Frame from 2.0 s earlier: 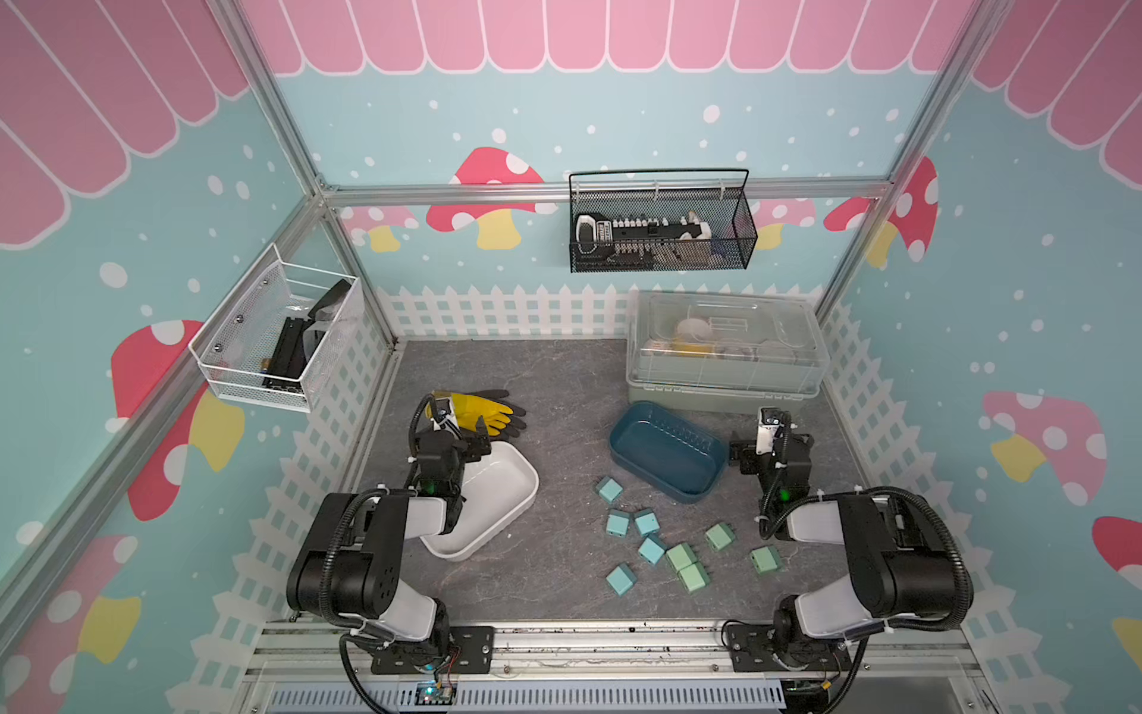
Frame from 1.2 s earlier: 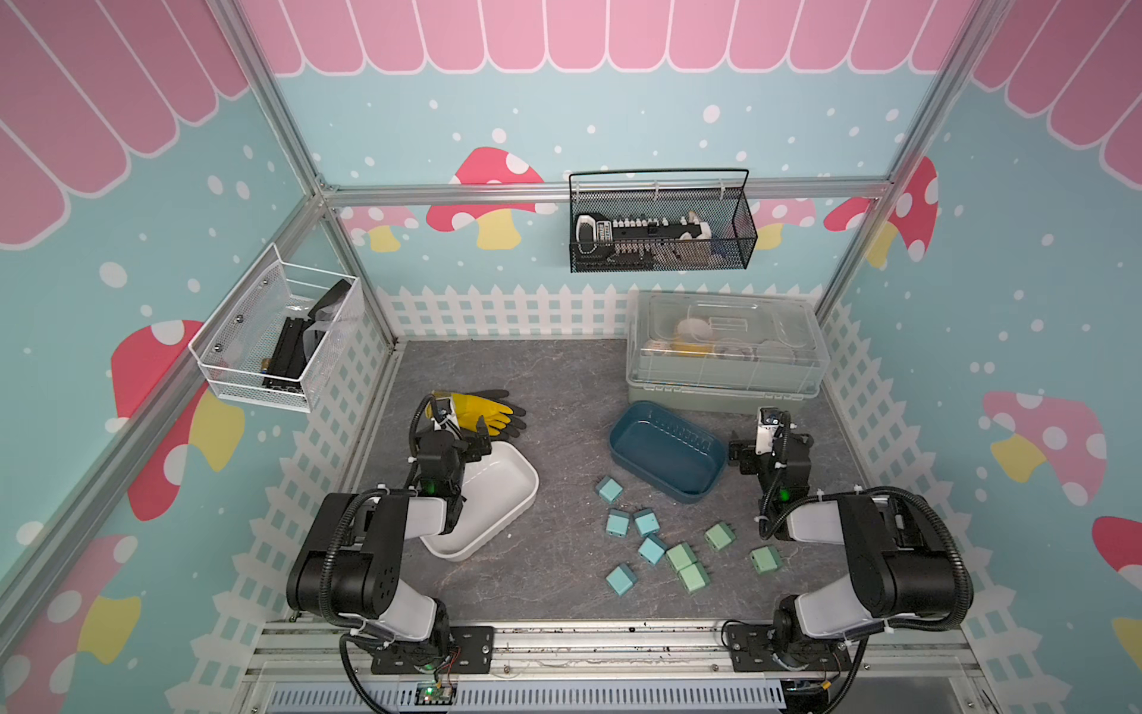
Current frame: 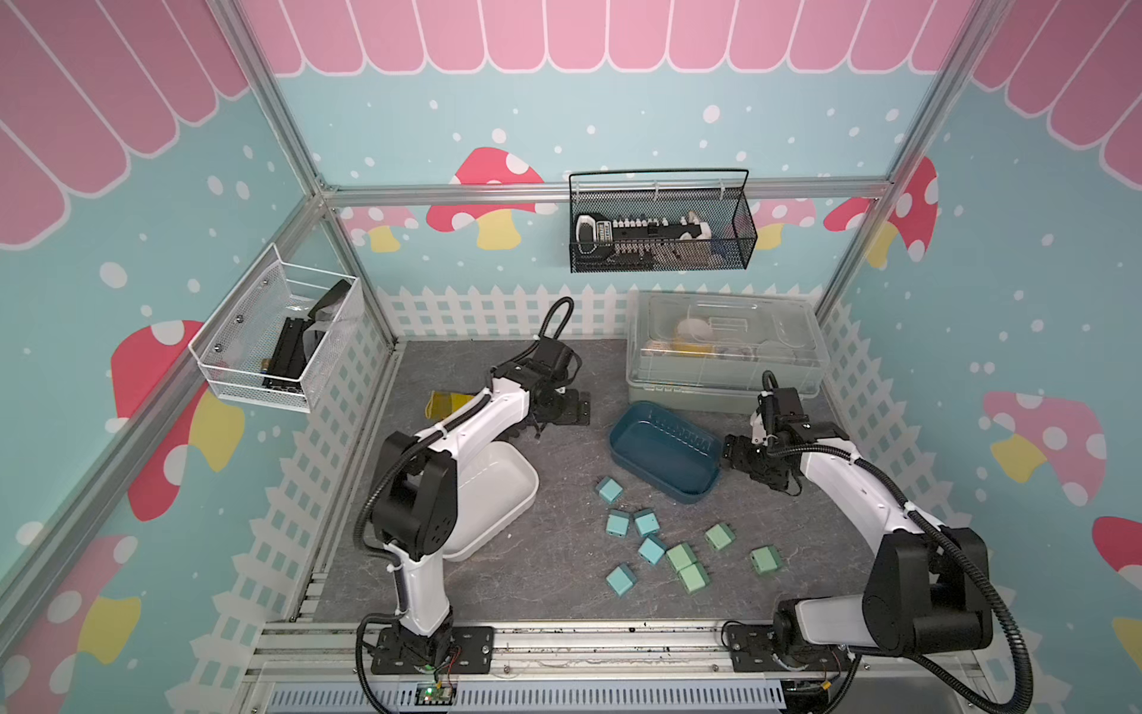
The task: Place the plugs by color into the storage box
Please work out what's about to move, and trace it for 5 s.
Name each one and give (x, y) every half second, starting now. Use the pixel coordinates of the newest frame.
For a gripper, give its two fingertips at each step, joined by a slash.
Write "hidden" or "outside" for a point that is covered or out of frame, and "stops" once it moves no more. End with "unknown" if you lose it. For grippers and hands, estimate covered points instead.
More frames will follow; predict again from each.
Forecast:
dark teal tray: (667, 450) (667, 450) (639, 441) stops
green plug: (719, 535) (719, 535) (719, 535) (719, 535) (719, 535) (721, 536) (722, 537) (723, 511) (704, 455) (686, 434) (676, 442)
robot's left gripper: (547, 416)/(587, 416) (601, 427)/(636, 426) (588, 439)/(623, 438) (570, 423)/(609, 426) (571, 442)/(610, 446) (577, 426)/(614, 425) (579, 422)/(615, 421) (577, 425)/(614, 425) (569, 423)/(606, 421) (552, 424)/(590, 421) (550, 427)/(588, 424)
robot's right gripper: (719, 462)/(756, 476) (696, 466)/(719, 476) (668, 444)/(690, 450) (675, 450)/(698, 454) (695, 447)/(725, 452) (706, 529)/(739, 544) (706, 532)/(731, 549) (711, 514)/(727, 521) (704, 448)/(720, 453) (660, 439)/(675, 441) (654, 449)/(676, 451)

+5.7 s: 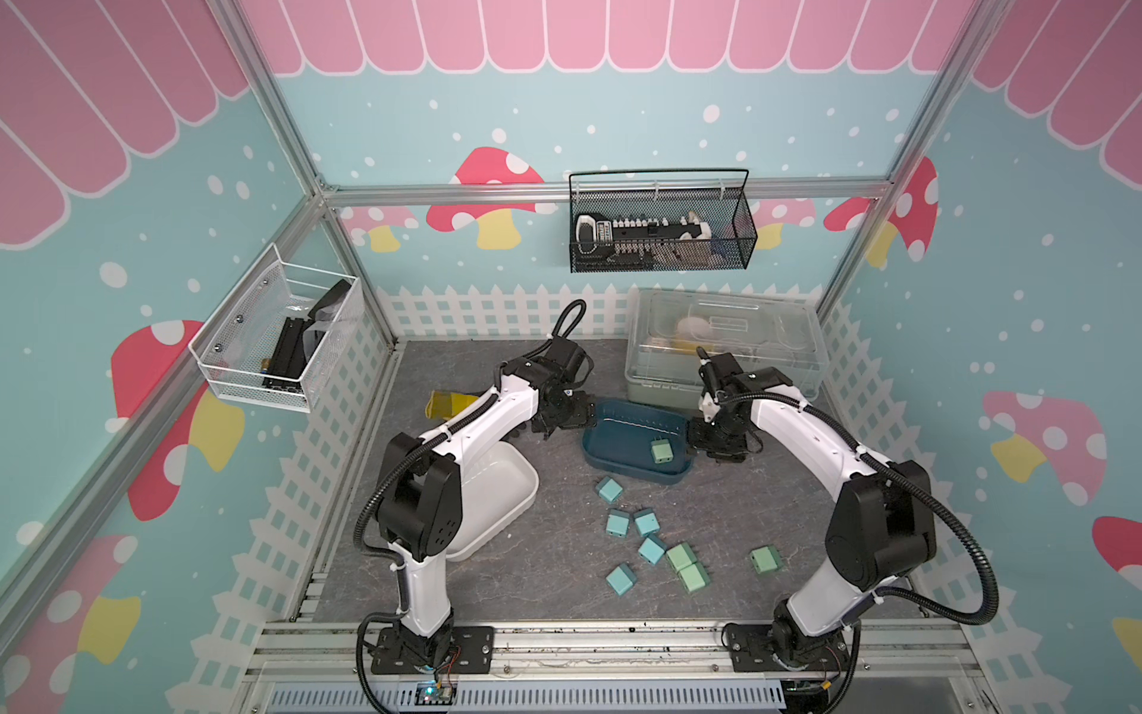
green plug: (765, 559) (771, 570) (776, 582) (776, 582) (762, 569) (741, 516) (737, 504) (737, 505) (726, 487) (692, 472) (658, 458)
robot's right gripper: (685, 457)/(715, 461) (727, 526)/(762, 542) (733, 537)/(768, 559) (745, 543)/(786, 573) (742, 561)/(776, 592) (727, 494)/(748, 510) (726, 493)/(745, 505) (731, 502)/(740, 507) (720, 484)/(729, 488) (658, 426)/(666, 428) (636, 444)/(645, 444)

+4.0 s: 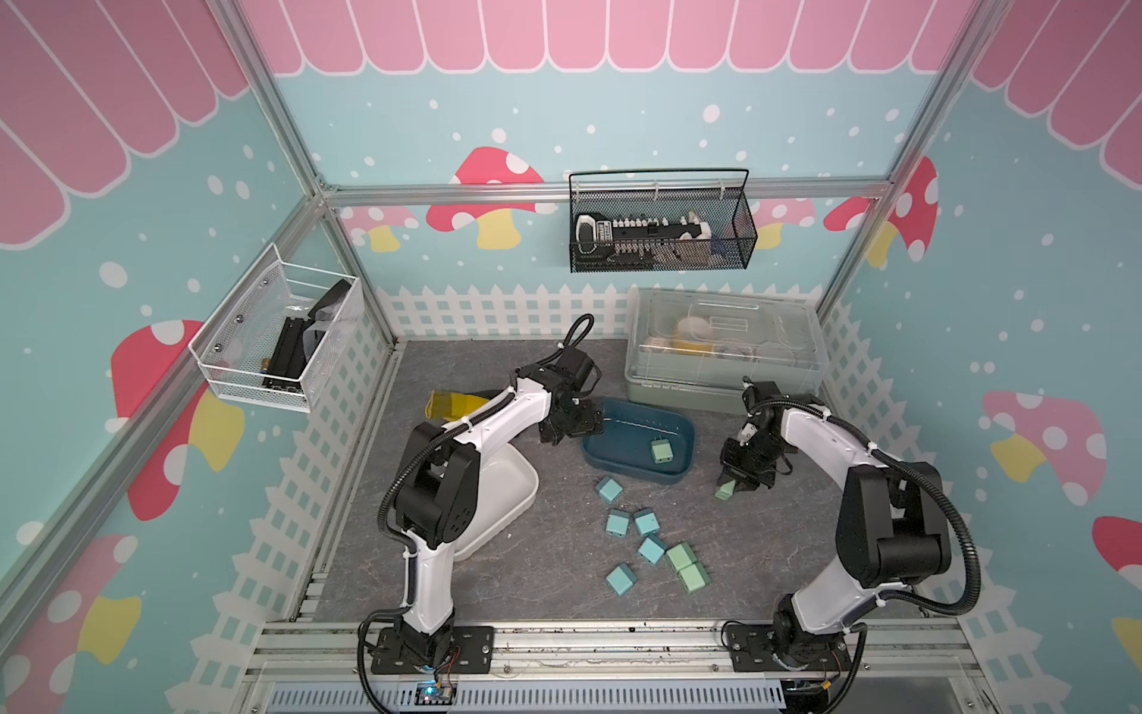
green plug: (726, 487) (692, 472) (658, 458) (644, 451) stops
green plug: (694, 577) (694, 577) (694, 577) (694, 577) (694, 577) (694, 577) (696, 576) (701, 575) (701, 575) (701, 575) (707, 545)
robot's right gripper: (720, 484)/(729, 488) (658, 426)/(666, 428) (636, 444)/(645, 444) (637, 450)/(655, 449) (643, 437)/(669, 435) (681, 546)/(714, 540) (682, 581)/(717, 573) (695, 548)/(733, 535) (680, 537)/(716, 529) (689, 585)/(729, 580) (702, 561)/(729, 564)

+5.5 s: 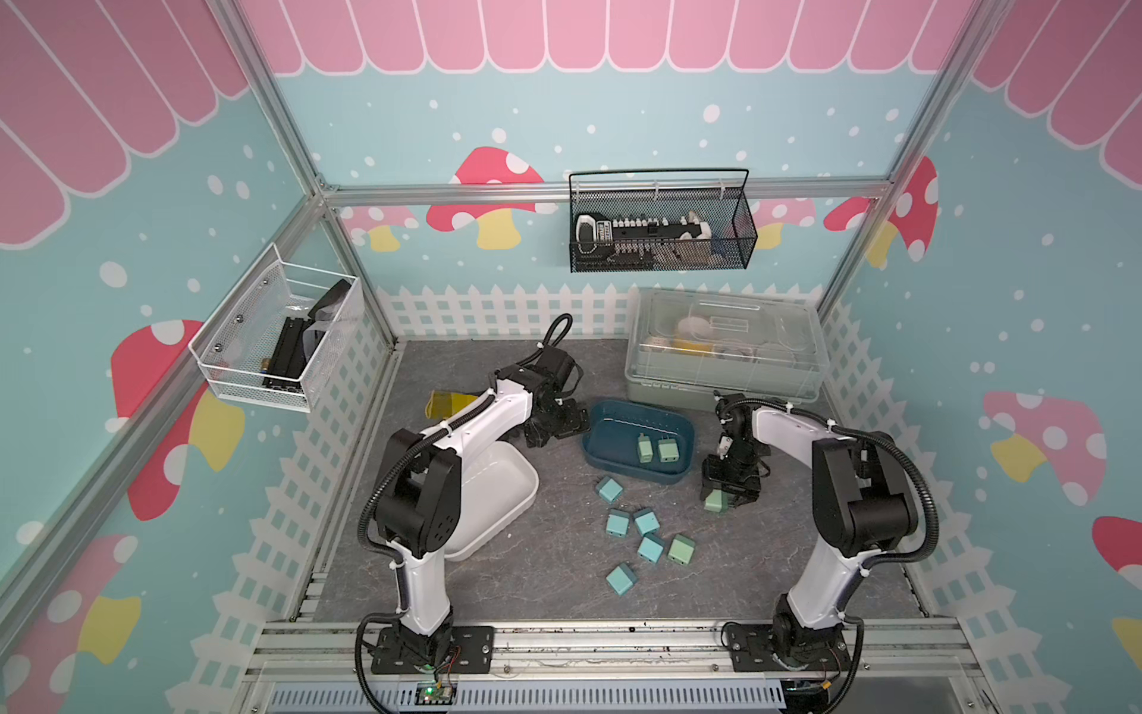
green plug: (716, 500) (717, 499) (717, 499) (717, 503) (717, 507) (693, 477) (652, 423) (638, 426) (630, 443) stops
robot's left gripper: (550, 441)/(587, 431) (549, 442)/(586, 431) (549, 443)/(586, 431) (552, 443)/(589, 431) (553, 441)/(589, 427) (543, 436)/(578, 420) (535, 433)/(569, 415) (521, 436)/(554, 417) (521, 435)/(554, 416) (525, 435)/(558, 416) (551, 439)/(584, 422)
robot's right gripper: (704, 498)/(732, 505) (703, 459)/(737, 467) (697, 482)/(724, 490) (698, 496)/(729, 504) (704, 506)/(725, 509) (707, 488)/(723, 490) (650, 417)/(666, 416) (613, 421)/(626, 420) (619, 445)/(639, 441) (623, 434)/(654, 427) (675, 546)/(708, 540)

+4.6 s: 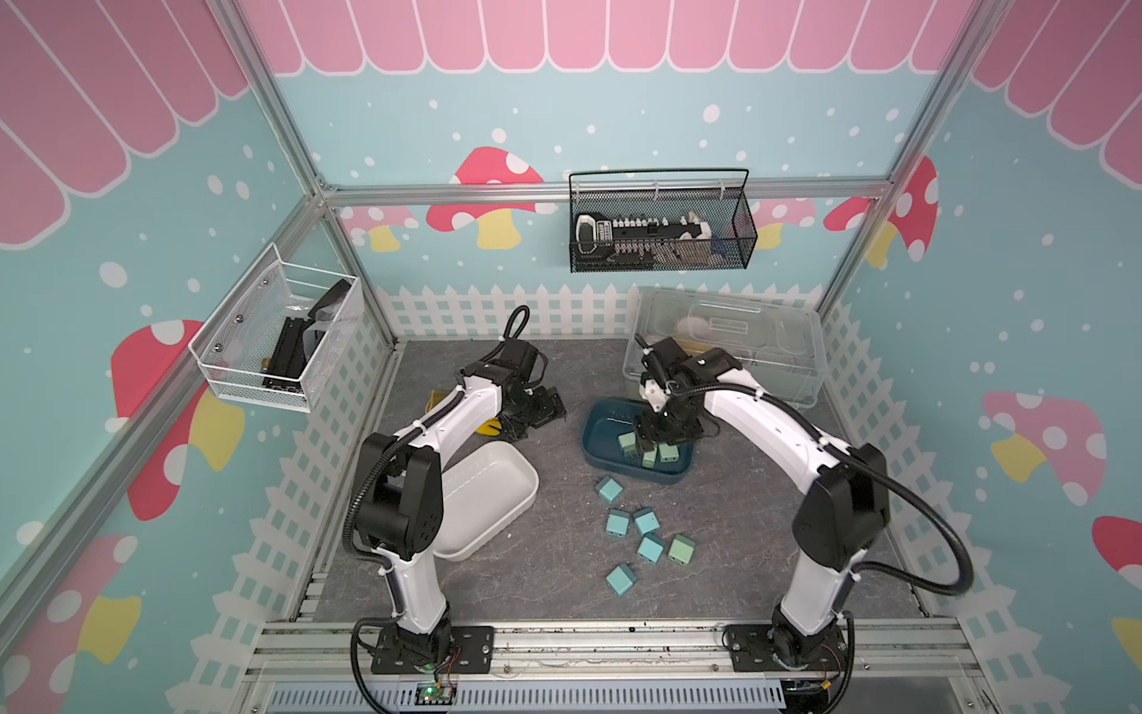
green plug: (682, 550) (682, 550) (691, 547) (697, 545) (701, 543) (701, 543) (701, 543) (690, 489) (638, 435) (611, 435) (605, 442)
robot's left gripper: (531, 434)/(564, 416) (553, 441)/(586, 424) (552, 442)/(586, 426) (552, 442)/(586, 426) (554, 438)/(587, 422) (556, 434)/(589, 417) (556, 432)/(589, 415) (557, 431)/(590, 415) (547, 427)/(582, 414) (533, 432)/(570, 418) (558, 421)/(594, 412)
robot's right gripper: (639, 450)/(671, 444) (673, 553)/(706, 548) (671, 553)/(704, 550) (689, 559)/(712, 558) (687, 557)/(720, 554) (686, 543)/(719, 538) (689, 545)/(706, 543) (685, 499)/(703, 497) (621, 432)/(636, 430) (598, 434)/(612, 431) (602, 418)/(632, 413)

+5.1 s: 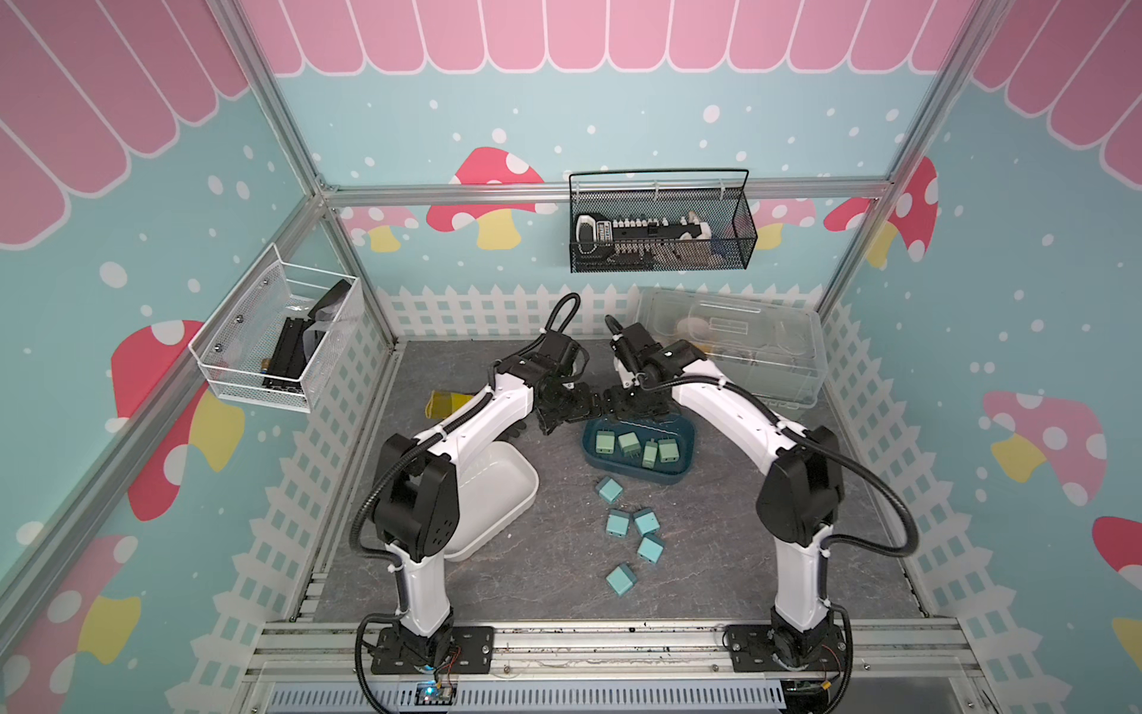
dark teal tray: (639, 441) (639, 441) (724, 464) (733, 464) stops
white tray: (473, 500) (473, 500) (473, 500) (473, 500) (473, 500) (529, 463) (549, 449) (550, 448) (538, 455) stops
green plug: (669, 452) (669, 452) (748, 469) (756, 471) (758, 471) (758, 471) (758, 471) (758, 471) hidden hidden hidden
green plug: (649, 453) (649, 453) (730, 473) (740, 476) (742, 477) (742, 477) (742, 477) (742, 477) hidden hidden hidden
green plug: (628, 441) (628, 441) (705, 464) (713, 466) stops
green plug: (605, 443) (605, 443) (683, 466) stops
robot's left gripper: (566, 420)/(603, 412) (591, 434)/(625, 432) (668, 456)/(704, 458) (562, 398)/(598, 386) (514, 461)/(552, 449) (579, 441)/(615, 439) (536, 419)/(574, 411) (477, 464)/(515, 450) (448, 476)/(484, 457) (460, 464)/(495, 444) (480, 459)/(515, 443)
robot's right gripper: (611, 416)/(642, 411) (692, 452)/(727, 454) (708, 448)/(745, 452) (700, 440)/(735, 442) (653, 441)/(685, 439) (649, 449)/(680, 446) (642, 457)/(672, 452) (613, 483)/(639, 473) (601, 497)/(626, 485) (606, 491)/(621, 482) (615, 497)/(633, 487)

